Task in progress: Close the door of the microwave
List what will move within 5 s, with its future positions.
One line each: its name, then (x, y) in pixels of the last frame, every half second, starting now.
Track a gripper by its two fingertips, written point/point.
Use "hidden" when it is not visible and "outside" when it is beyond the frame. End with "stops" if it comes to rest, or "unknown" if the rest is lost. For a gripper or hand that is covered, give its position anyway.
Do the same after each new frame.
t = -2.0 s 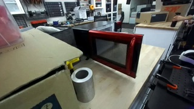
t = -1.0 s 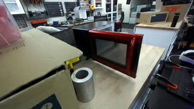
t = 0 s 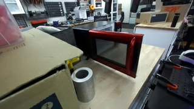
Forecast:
red microwave door: (115, 52) (115, 52) (115, 52) (115, 52) (116, 51) (117, 50) (117, 50) (117, 48) (117, 47) (116, 45) (114, 44)
gripper: (131, 12)/(107, 12) (142, 34)/(114, 35) (135, 37)/(112, 35) (133, 44)/(114, 42) (132, 44)/(117, 41) (132, 43)/(118, 41) (133, 42)/(119, 39) (132, 40)/(119, 38) (132, 41)/(118, 40) (131, 36)/(118, 37) (131, 33)/(119, 36)

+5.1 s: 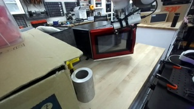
red microwave door: (113, 43) (110, 42) (110, 42) (110, 42) (110, 42) (110, 42) (110, 42) (109, 41) (107, 41) (106, 41) (105, 40)
gripper: (131, 32)/(119, 36) (130, 30)/(119, 34) (130, 30)/(119, 33) (130, 30)/(119, 33) (128, 38)/(121, 40) (125, 38)/(125, 38) (122, 37)/(122, 37) (122, 35)/(122, 35) (119, 33)/(119, 33) (114, 32)/(114, 32) (113, 32)/(113, 32)

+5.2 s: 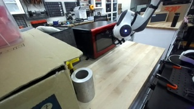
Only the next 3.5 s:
gripper: (113, 34)/(113, 34) (117, 36)/(113, 38) (126, 38)/(116, 40) (129, 40)/(118, 40) (133, 41)/(124, 40) (134, 39)/(126, 38) (130, 32)/(126, 30) (130, 28)/(127, 27)

